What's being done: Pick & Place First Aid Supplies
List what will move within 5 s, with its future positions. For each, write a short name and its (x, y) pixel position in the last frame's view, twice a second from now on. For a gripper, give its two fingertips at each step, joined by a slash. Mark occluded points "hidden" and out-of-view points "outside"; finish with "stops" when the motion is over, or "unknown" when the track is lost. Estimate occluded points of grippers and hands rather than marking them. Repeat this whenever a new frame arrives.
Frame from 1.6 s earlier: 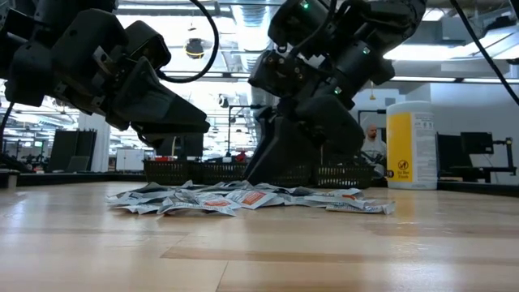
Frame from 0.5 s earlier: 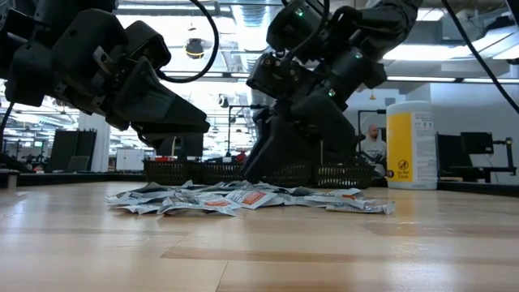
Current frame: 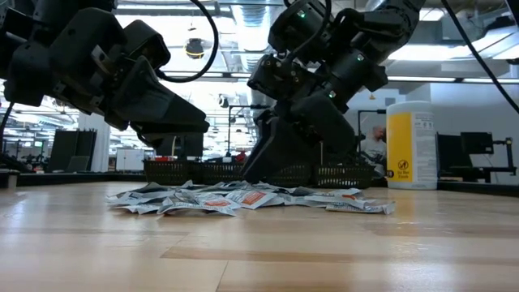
white first aid packet: (230, 191) (226, 182) (222, 174) (219, 165) (253, 155) (288, 144) (329, 160) hidden hidden hidden hidden
robot's left gripper: (206, 118)/(202, 108) (206, 116)/(201, 107) (206, 116)/(201, 107) (215, 86)/(210, 75) (220, 46)/(215, 38) (225, 108)/(225, 108) (220, 122)/(222, 122) (221, 124)/(221, 123) (215, 133)/(216, 132) (207, 147)/(209, 147) (226, 151)/(226, 149)
robot's right gripper: (247, 180)/(243, 177) (244, 194)/(240, 190) (243, 190)/(242, 190) (242, 162)/(242, 162) (262, 145)/(262, 145) (300, 139)/(300, 139) (336, 155)/(336, 155) (337, 158)/(339, 156) (291, 135)/(292, 135) (276, 120)/(275, 119) (275, 95)/(271, 96)

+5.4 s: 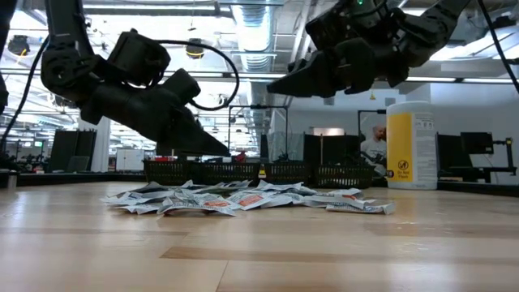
white first aid packet: hidden hidden hidden hidden hidden hidden hidden hidden (240, 140) (271, 140) (309, 141)
robot's left gripper: (228, 151)/(227, 148) (226, 156)/(227, 153) (219, 169)/(219, 167) stops
robot's right gripper: (270, 90)/(267, 91) (254, 132)/(252, 133) (235, 172)/(234, 173) (234, 184)/(234, 183) (236, 187)/(236, 186) (237, 189)/(236, 186) (240, 192)/(240, 190) (242, 184)/(242, 184) (239, 139)/(239, 139) (267, 147)/(267, 147) (303, 130)/(303, 130)

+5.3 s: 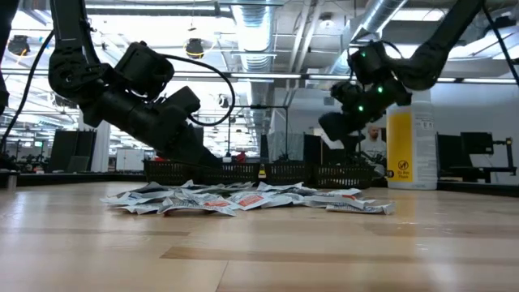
white first aid packet: (332, 141) (333, 159) (332, 165) stops
robot's right gripper: (330, 135)/(330, 135) (333, 150)/(334, 149) (319, 145)/(326, 142) (346, 128)/(354, 125) (370, 128)/(371, 128) (347, 136)/(347, 136) (334, 135)/(334, 135) (322, 135)/(322, 135) (315, 167)/(315, 167) (332, 147)/(332, 147) (341, 163)/(341, 163)

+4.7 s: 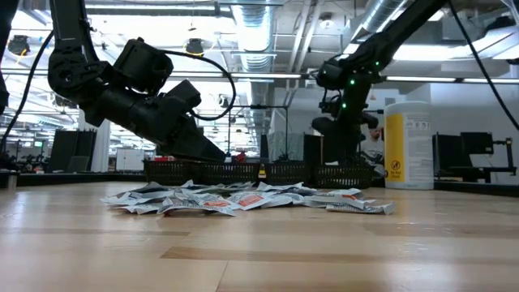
robot's right gripper: (339, 152)/(339, 152) (341, 162)/(341, 162) (333, 162)/(333, 162) (329, 162)/(329, 162) (342, 166)/(342, 166) (335, 167)/(335, 167) (342, 165)/(342, 165) (343, 169)/(343, 169) (339, 168)/(339, 168) (343, 175)/(343, 175) (335, 173)/(335, 173)

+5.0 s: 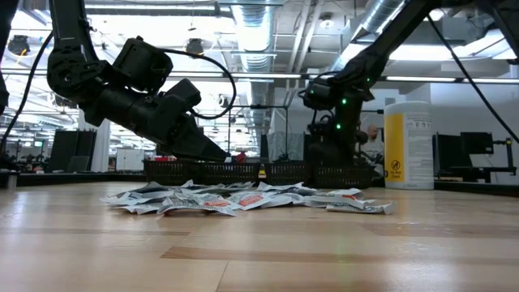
white first aid packet: (187, 195) (187, 195) (187, 195) (187, 195) (187, 195) (187, 195) (187, 195) (187, 195) (187, 195) (186, 195) (187, 181)
robot's left gripper: (226, 158)/(225, 154) (226, 158)/(225, 154) (226, 157)/(225, 153) (217, 151)/(213, 148) (171, 133)/(158, 123) (146, 121)/(131, 107) (154, 131)/(141, 122) (160, 126)/(154, 121) (153, 142)/(148, 138) (155, 139)/(150, 134) (155, 138)/(151, 133)
robot's right gripper: (335, 173)/(335, 173) (328, 162)/(328, 162) (310, 141)/(310, 141) (289, 123)/(289, 123) (295, 107)/(295, 107) (284, 106)/(284, 106) (215, 129)/(215, 129) (195, 163)/(197, 164) (194, 167)/(196, 167) (196, 198)/(198, 197) (207, 233)/(208, 231)

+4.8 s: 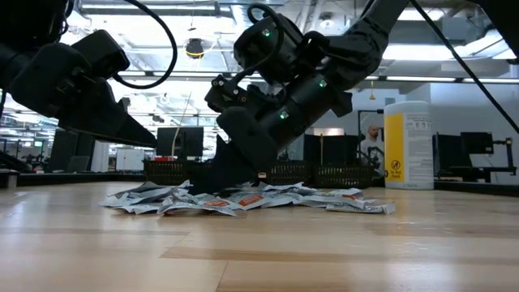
white first aid packet: (185, 195) (191, 161) (198, 127) (215, 122) (260, 129) (304, 127) hidden hidden hidden hidden hidden
robot's left gripper: (155, 139)/(150, 134) (156, 138)/(151, 132) (156, 137)/(151, 132) (156, 137)/(152, 131) (157, 136)/(152, 131) (170, 136)/(168, 133) (188, 132)/(189, 131) (202, 126)/(203, 122) (203, 124)/(204, 119) (187, 143)/(184, 134) (164, 158)/(155, 148)
robot's right gripper: (198, 214)/(200, 213) (208, 225)/(208, 225) (199, 127)/(199, 127) (216, 92)/(216, 92) (254, 125)/(254, 125) (315, 123)/(315, 123) (325, 138)/(326, 138) (332, 141)/(335, 139) (319, 135)/(322, 132) (279, 137)/(282, 135) (240, 109)/(241, 109)

